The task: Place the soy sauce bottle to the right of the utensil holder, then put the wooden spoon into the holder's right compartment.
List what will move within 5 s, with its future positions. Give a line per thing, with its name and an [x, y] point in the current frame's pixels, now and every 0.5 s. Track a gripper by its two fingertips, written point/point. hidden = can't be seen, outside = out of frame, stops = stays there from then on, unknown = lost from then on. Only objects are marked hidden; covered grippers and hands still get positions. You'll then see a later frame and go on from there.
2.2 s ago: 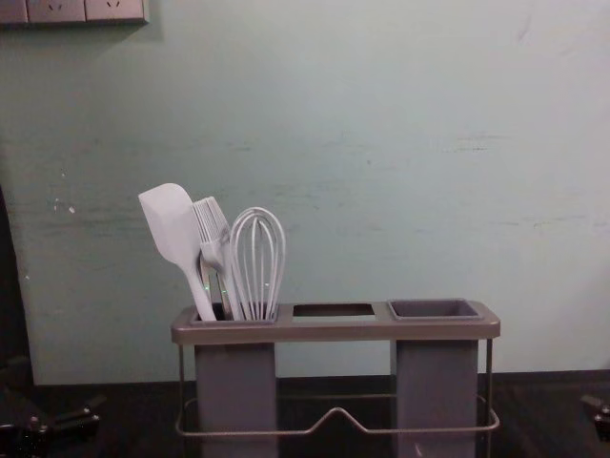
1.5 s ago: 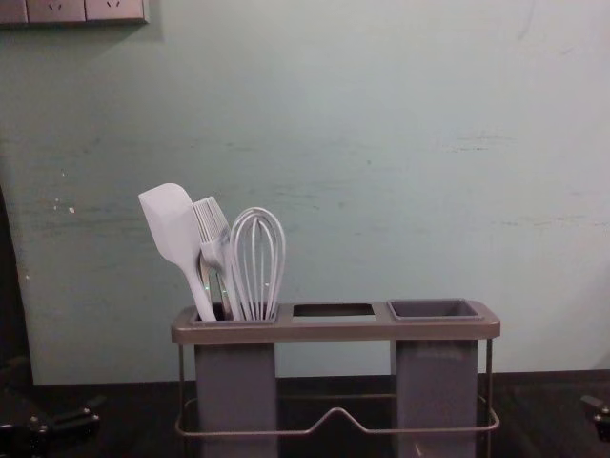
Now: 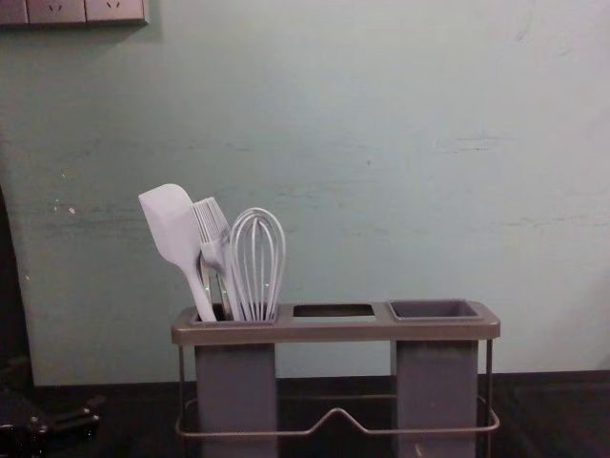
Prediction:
soy sauce bottle with red cap: hidden hidden hidden hidden hidden hidden hidden hidden hidden [608, 420] [606, 362]
right gripper: outside outside outside outside [569, 396]/[608, 376] [584, 395]/[608, 382] outside outside outside [607, 309]/[608, 307] [604, 237]/[608, 235]

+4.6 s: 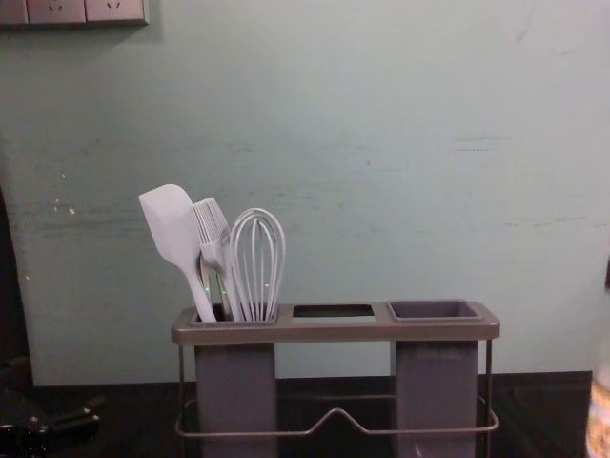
soy sauce bottle with red cap: [607, 397] [605, 353] [604, 324] [598, 279] [588, 277] [579, 275] [568, 281] [550, 322] [541, 360] [544, 380] [543, 392]
right gripper: [606, 274]/[608, 272] [603, 228]/[608, 226] [601, 198]/[608, 196] [596, 150]/[608, 148] [578, 158]/[604, 156] [561, 167]/[599, 164] [543, 183]/[590, 178] [523, 228]/[569, 222] [513, 267]/[557, 260] [516, 287]/[560, 281] [515, 299]/[559, 292]

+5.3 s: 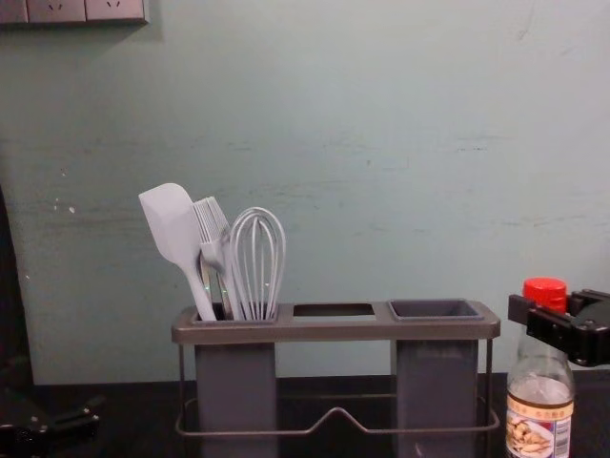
right gripper: [512, 308]/[556, 302] [511, 310]/[555, 303] [511, 312]/[555, 305] [510, 289]/[567, 269] [531, 232]/[603, 205] [511, 307]/[580, 262] [490, 370]/[557, 315] [488, 378]/[554, 323] [539, 413]/[591, 393] outside outside

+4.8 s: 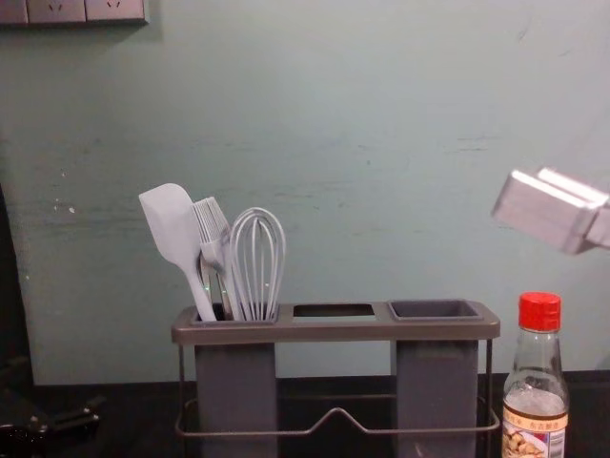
wooden spoon: hidden hidden hidden hidden hidden hidden hidden hidden hidden [488, 442] [543, 392]
right gripper: outside outside outside outside outside outside outside outside outside [474, 442]/[525, 436] [484, 360]/[552, 326]

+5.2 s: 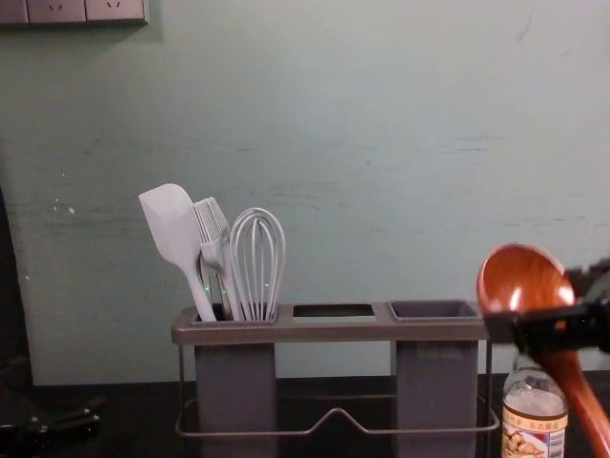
wooden spoon: [565, 372] [569, 355] [570, 356] [570, 135] [510, 67] [461, 110] [432, 130] [425, 166] [426, 219] [426, 271] [422, 297]
right gripper: [488, 327]/[563, 282] [497, 308]/[576, 266] [498, 309]/[578, 267] [504, 81]/[595, 37] [457, 10]/[539, 0] [413, 63]/[491, 14] [386, 88]/[461, 40] [379, 125]/[452, 76] [381, 177]/[453, 126] [383, 229]/[453, 176] [409, 237]/[482, 183]

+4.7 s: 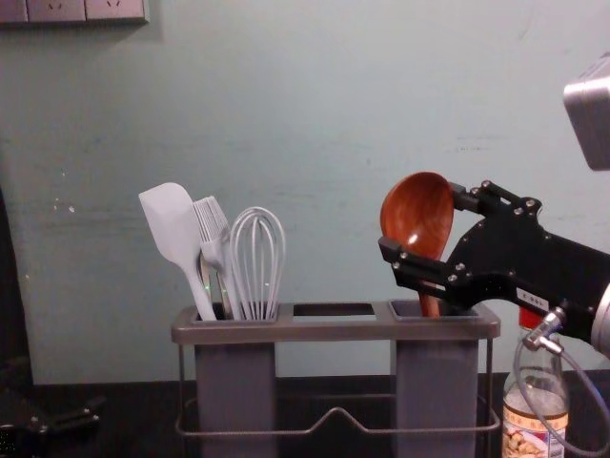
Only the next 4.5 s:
wooden spoon: [426, 290] [419, 301] [413, 313] [409, 320] stops
right gripper: [383, 248]/[452, 195] [426, 230]/[502, 175] [469, 211]/[553, 155] [495, 200]/[583, 143] outside [589, 306]/[608, 286] [570, 317]/[608, 290] [568, 338]/[608, 307] [571, 346]/[608, 314] [571, 345]/[608, 314]

